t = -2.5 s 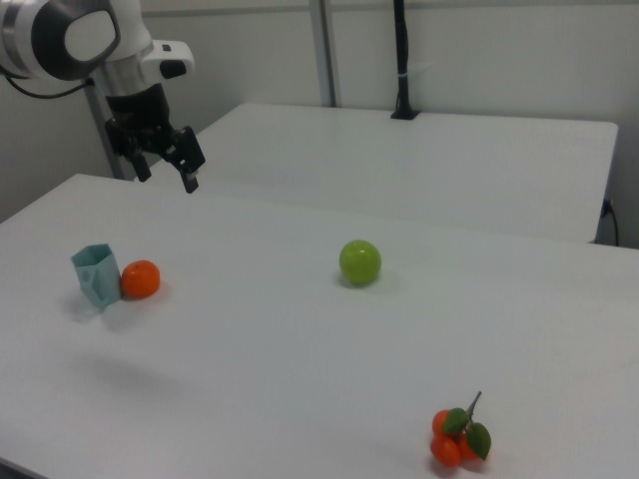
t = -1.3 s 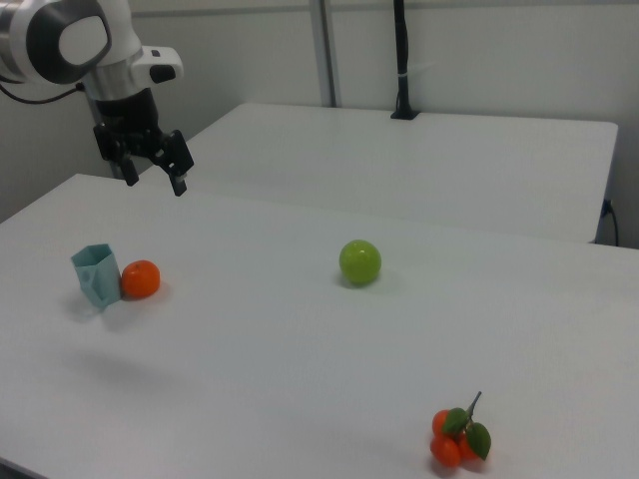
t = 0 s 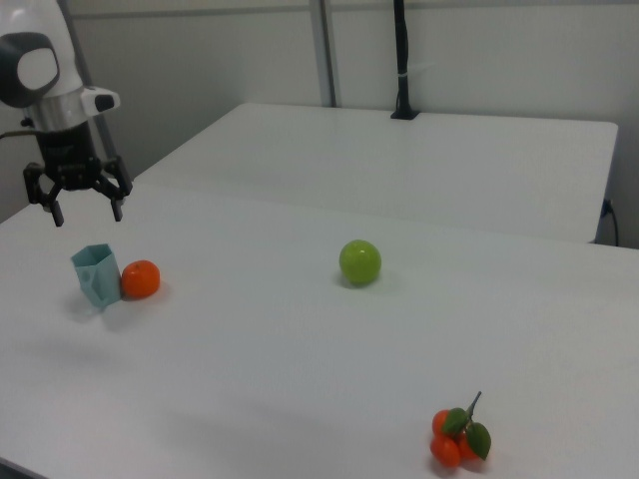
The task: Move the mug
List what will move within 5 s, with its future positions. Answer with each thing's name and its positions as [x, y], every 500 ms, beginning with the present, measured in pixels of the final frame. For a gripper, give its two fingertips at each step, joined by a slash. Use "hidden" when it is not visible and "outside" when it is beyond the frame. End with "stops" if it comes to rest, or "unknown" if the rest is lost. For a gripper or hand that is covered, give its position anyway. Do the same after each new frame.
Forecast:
teal hexagonal mug: [98, 275] [98, 275] [98, 275] [98, 275] [98, 275] [98, 275] [98, 271] [97, 264] [97, 258] [114, 231] [132, 202]
gripper: [119, 220]/[65, 225] [108, 250]/[58, 254] [100, 269]/[53, 271] [101, 280]/[55, 282] [113, 295]/[73, 298] [105, 296]/[83, 297] [105, 297]/[86, 298] [101, 296]/[90, 296] [95, 283]/[84, 284] [85, 248]/[75, 248] [108, 226]/[98, 225]

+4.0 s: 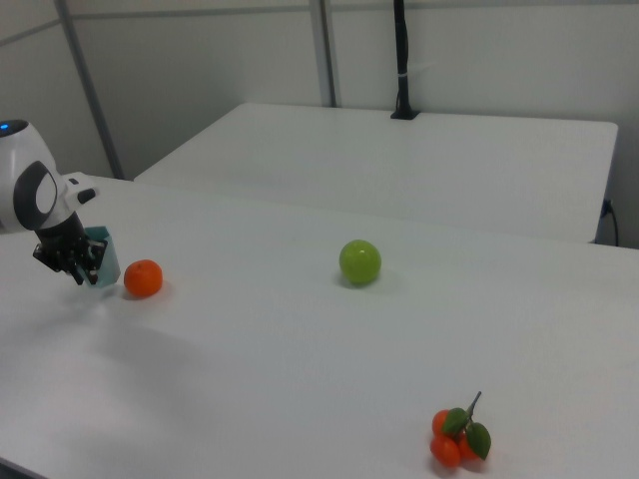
teal hexagonal mug: [97, 257] [115, 229] [133, 201] [163, 219] [196, 248] [218, 279] [236, 310] [240, 319] stops
gripper: [94, 282]/[84, 282] [85, 245]/[74, 246] [111, 225]/[101, 224] [164, 227]/[153, 226] [194, 263]/[182, 262] [206, 310]/[194, 309] [232, 340]/[220, 339] [234, 343]/[223, 342] [245, 347]/[210, 342] [247, 324]/[202, 314] [223, 237]/[181, 225]

